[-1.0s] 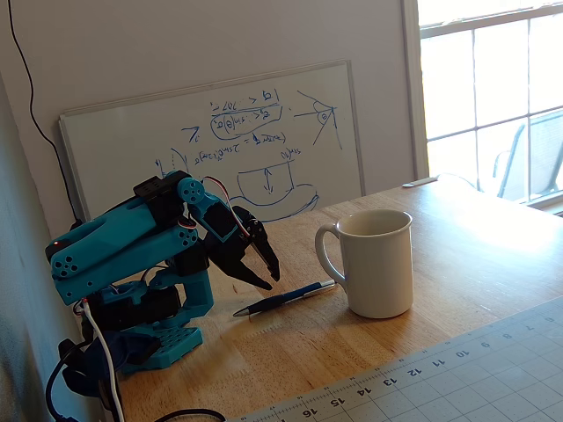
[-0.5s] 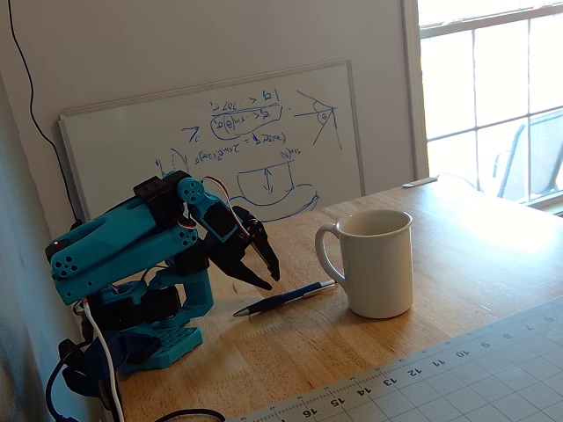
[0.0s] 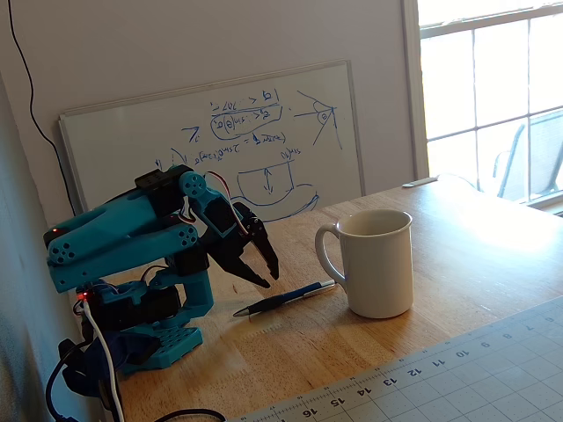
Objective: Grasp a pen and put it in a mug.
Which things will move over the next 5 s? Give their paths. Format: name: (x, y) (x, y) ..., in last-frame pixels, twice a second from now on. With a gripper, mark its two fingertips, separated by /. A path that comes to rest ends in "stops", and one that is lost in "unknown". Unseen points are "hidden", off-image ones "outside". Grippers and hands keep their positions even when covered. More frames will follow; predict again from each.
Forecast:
blue and silver pen: (284, 298) (284, 298) (284, 298) (285, 300) (285, 303) (283, 300) (281, 299) (270, 248) (300, 165) (371, 109) (390, 133)
black robot gripper: (269, 287)/(276, 279) (265, 278)/(273, 276) (276, 287)/(294, 293) (285, 300)/(292, 305) (285, 301)/(289, 308) (282, 301)/(284, 307) (281, 302)/(281, 306) (272, 250)/(274, 252) (302, 169)/(306, 170) (374, 116)/(377, 117) (392, 143)/(396, 144)

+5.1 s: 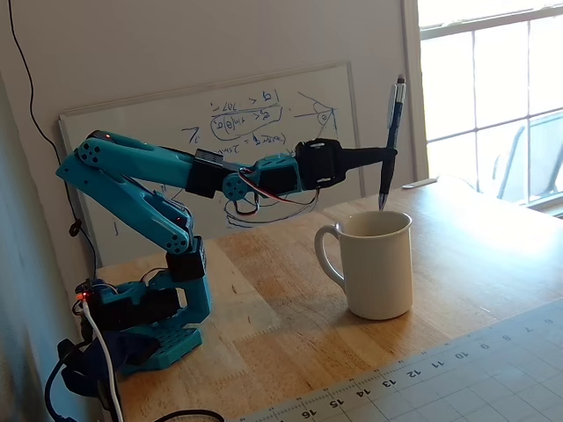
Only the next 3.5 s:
blue and silver pen: (391, 142) (381, 185) (390, 247) stops
black robot gripper: (393, 152)/(397, 153) (380, 175)/(384, 176) (376, 161)/(380, 160) (360, 147)/(364, 145) (336, 190)/(338, 184) (305, 256)/(308, 249) (285, 290)/(287, 284) (277, 297)/(280, 291)

